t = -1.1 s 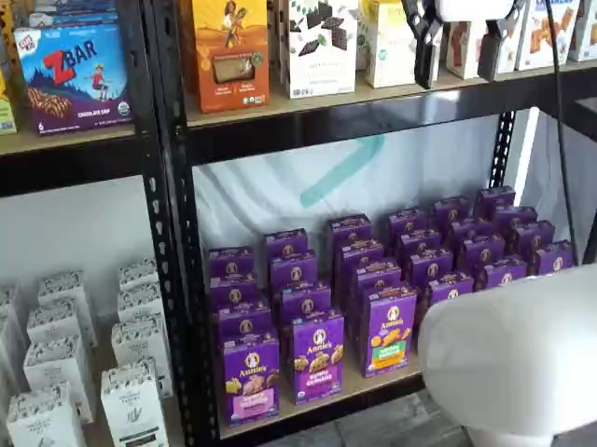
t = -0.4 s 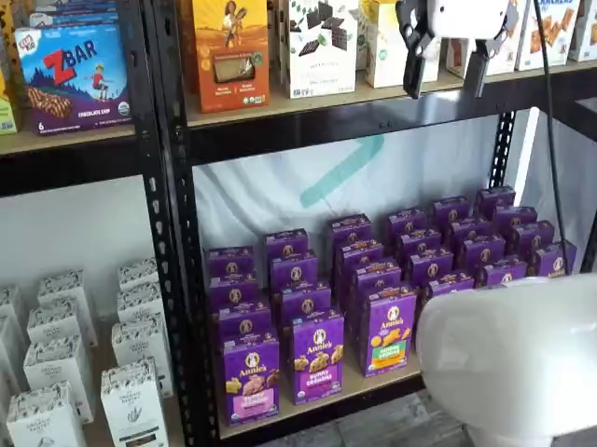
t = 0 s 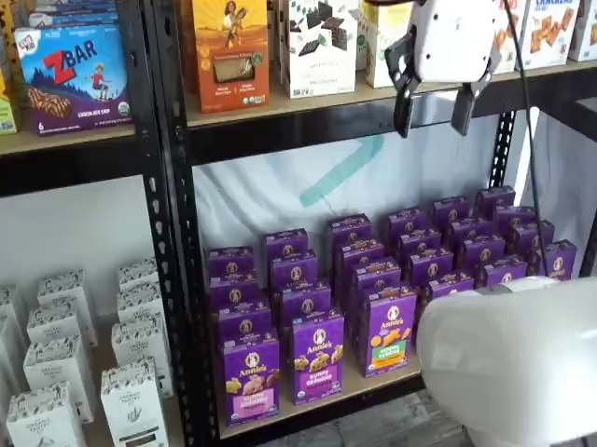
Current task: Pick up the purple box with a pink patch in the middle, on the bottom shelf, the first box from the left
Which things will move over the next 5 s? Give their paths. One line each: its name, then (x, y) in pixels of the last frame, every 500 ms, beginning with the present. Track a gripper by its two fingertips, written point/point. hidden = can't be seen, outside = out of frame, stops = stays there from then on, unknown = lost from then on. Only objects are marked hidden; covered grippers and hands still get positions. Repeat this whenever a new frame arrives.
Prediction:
white robot gripper with black fingers: (401, 136)/(460, 134) (384, 182)/(439, 179) (365, 232)/(420, 226) (357, 271)/(410, 264) (350, 309)/(401, 299) (342, 340)/(392, 328) (332, 363)/(381, 352) (319, 373)/(367, 364) (303, 378)/(349, 370) (289, 380)/(335, 372) (285, 369)/(329, 359)

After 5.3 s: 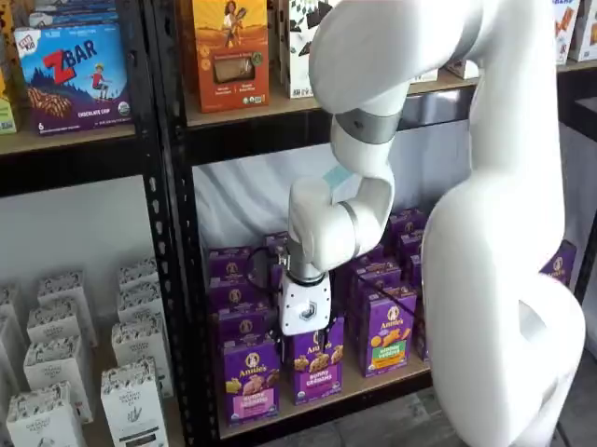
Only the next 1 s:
white robot gripper with black fingers: (282, 363)/(326, 352) (275, 358)/(318, 346) (267, 351)/(309, 342)

